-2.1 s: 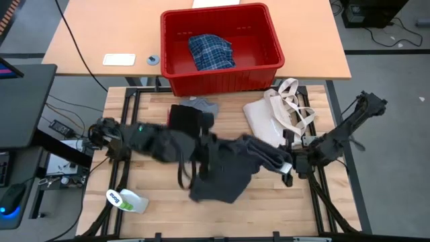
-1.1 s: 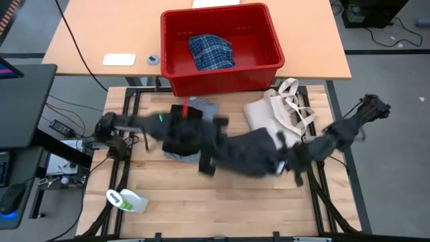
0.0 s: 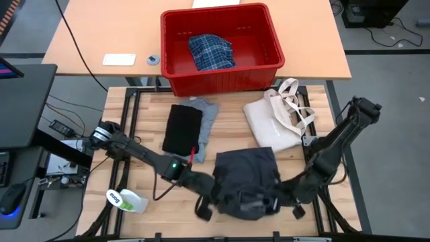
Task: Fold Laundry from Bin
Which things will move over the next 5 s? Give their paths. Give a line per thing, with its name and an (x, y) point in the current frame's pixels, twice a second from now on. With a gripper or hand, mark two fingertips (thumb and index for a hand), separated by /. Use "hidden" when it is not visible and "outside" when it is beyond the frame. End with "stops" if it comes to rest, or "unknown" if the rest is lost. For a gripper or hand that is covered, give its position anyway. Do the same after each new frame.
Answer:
dark gray shorts: (247, 182) (248, 177) (247, 173) (245, 171) (243, 169) (242, 169) (239, 168) stops
robot's left gripper: (230, 204)/(229, 206) (235, 167)/(235, 169) (231, 152)/(231, 153) (231, 144)/(232, 146) (228, 144)/(229, 150) (240, 151)/(240, 165) (221, 151)/(223, 161) (230, 182)/(227, 191) (225, 175)/(219, 190) (222, 164)/(214, 175) (221, 166)/(220, 167)
robot's right gripper: (271, 209)/(269, 206) (267, 180)/(267, 177) (271, 172)/(271, 163) (260, 172)/(262, 161) (257, 161)/(260, 153) (259, 158)/(262, 151) (258, 161)/(261, 154) (258, 160)/(261, 154) (258, 160)/(261, 153) (257, 160)/(260, 153) (255, 171)/(256, 163)

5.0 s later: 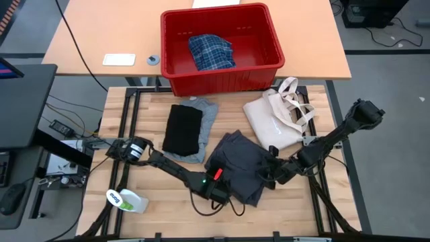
dark gray shorts: (238, 167) (235, 158) (232, 148) (214, 130) (208, 114) (204, 113) (196, 124) (190, 131) stops
robot's left gripper: (221, 166)/(220, 167) (218, 149)/(218, 151) (224, 137)/(224, 140) (215, 124)/(215, 126) (202, 98)/(202, 100) (201, 95)/(202, 97) (181, 110)/(182, 112) (173, 134)/(174, 138) (184, 144)/(189, 158) (191, 121)/(200, 132) (201, 114)/(209, 122)
robot's right gripper: (255, 171)/(256, 163) (262, 203)/(259, 194) (244, 204)/(243, 196) (237, 178)/(238, 170) (235, 176)/(235, 168) (235, 178)/(236, 170) (236, 180)/(236, 172) (235, 181)/(235, 173) (238, 180)/(238, 172) (238, 171)/(239, 163) (236, 141)/(237, 133)

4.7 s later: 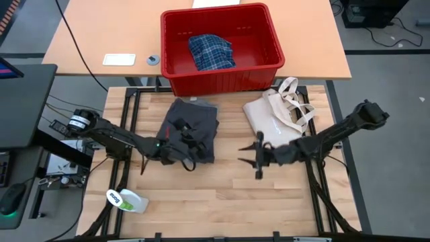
blue plaid shorts: (212, 54) (212, 54) (212, 54) (212, 54) (212, 54) (212, 54) (213, 56) (212, 61) stops
hand on the right: outside outside outside outside (243, 191)/(254, 173) (257, 192)/(267, 174) (257, 207)/(262, 188) (251, 205)/(259, 186) (241, 199)/(251, 181) (240, 202)/(250, 184) (243, 200)/(252, 184)
robot's left gripper: (202, 121)/(210, 131) (202, 112)/(208, 119) (199, 101)/(203, 107) (198, 96)/(202, 102) (191, 85)/(195, 91) (187, 68)/(192, 74) (187, 64)/(191, 69) (191, 78)/(195, 83) (193, 82)/(196, 88) stops
robot's right gripper: (237, 159)/(238, 151) (233, 127)/(234, 119) (231, 93)/(234, 86) (224, 55)/(227, 48) (217, 42)/(220, 35) (232, 52)/(235, 46) (230, 71)/(231, 64) (225, 71)/(226, 65) (214, 62)/(216, 53) (216, 70)/(222, 58) (221, 68)/(222, 66)

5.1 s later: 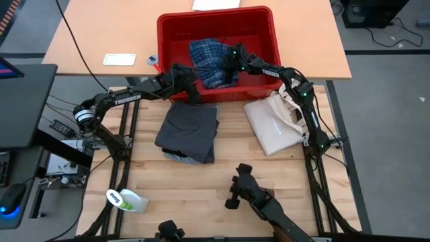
blue plaid shorts: (213, 63) (219, 51) (220, 60) (219, 85) (218, 109) (227, 137) (235, 161) (248, 180) (253, 188) stops
hand on the right: (243, 199)/(253, 184) (252, 202)/(261, 185) outside outside outside outside outside outside outside outside outside
robot's left gripper: (194, 81)/(197, 87) (192, 79)/(195, 85) (189, 67)/(193, 73) (174, 59)/(179, 66) (166, 71)/(170, 77) (182, 98)/(185, 105) (186, 103)/(189, 109) (192, 129)/(194, 136) (183, 132)/(185, 138) (187, 140)/(189, 147) (184, 103)/(187, 109)
robot's right gripper: (222, 67)/(222, 66) (223, 51)/(223, 50) (228, 35)/(228, 35) (222, 59)/(222, 58) (219, 95)/(219, 94) (228, 129)/(228, 129) (245, 163)/(245, 162) (261, 193)/(264, 185) (257, 176)/(259, 166) (246, 141)/(250, 134) (228, 106)/(231, 100)

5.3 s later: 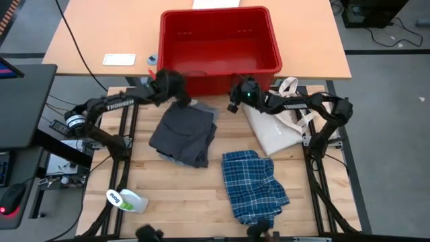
blue plaid shorts: (253, 188) (253, 188) (253, 188) (253, 188) (253, 185) (251, 176) (249, 176) (250, 180) (251, 184) stops
robot's left gripper: (178, 82)/(182, 87) (182, 81)/(186, 87) (211, 126)/(212, 134) (219, 165)/(219, 172) (236, 167)/(236, 174) (224, 157)/(225, 163) (237, 161)/(238, 168) (231, 152)/(233, 158) (237, 172)/(235, 180) (234, 193)/(232, 201) (240, 200)/(233, 210)
robot's right gripper: (228, 92)/(231, 86) (233, 94)/(236, 89) (247, 123)/(248, 117) (256, 157)/(256, 151) (262, 181)/(262, 175) (264, 160)/(265, 155) (253, 189)/(253, 183) (266, 215)/(265, 209) (271, 199)/(271, 193) (272, 204)/(273, 198) (268, 206)/(269, 200)

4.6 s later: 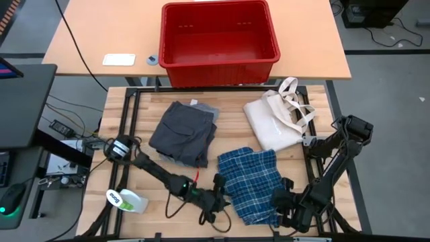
blue plaid shorts: (251, 185) (251, 185) (251, 185) (252, 184) (253, 184) (255, 178) (253, 176) (249, 180) (246, 182) (244, 185) (245, 194)
robot's left gripper: (233, 195)/(231, 203) (241, 200)/(233, 210) (241, 194)/(232, 203) (245, 193)/(236, 202) (242, 195)/(238, 200) (243, 192)/(242, 192) (241, 187)/(241, 187) (231, 198)/(226, 206) (233, 179)/(230, 189) (233, 190)/(229, 198) (238, 199)/(235, 205)
robot's right gripper: (271, 205)/(272, 199) (268, 207)/(269, 202) (267, 209)/(268, 204) (266, 210)/(267, 204) (265, 213)/(265, 207) (261, 223)/(261, 218) (259, 234)/(259, 229) (272, 199)/(273, 195) (281, 185)/(282, 181) (263, 194)/(264, 190) (250, 206)/(251, 202)

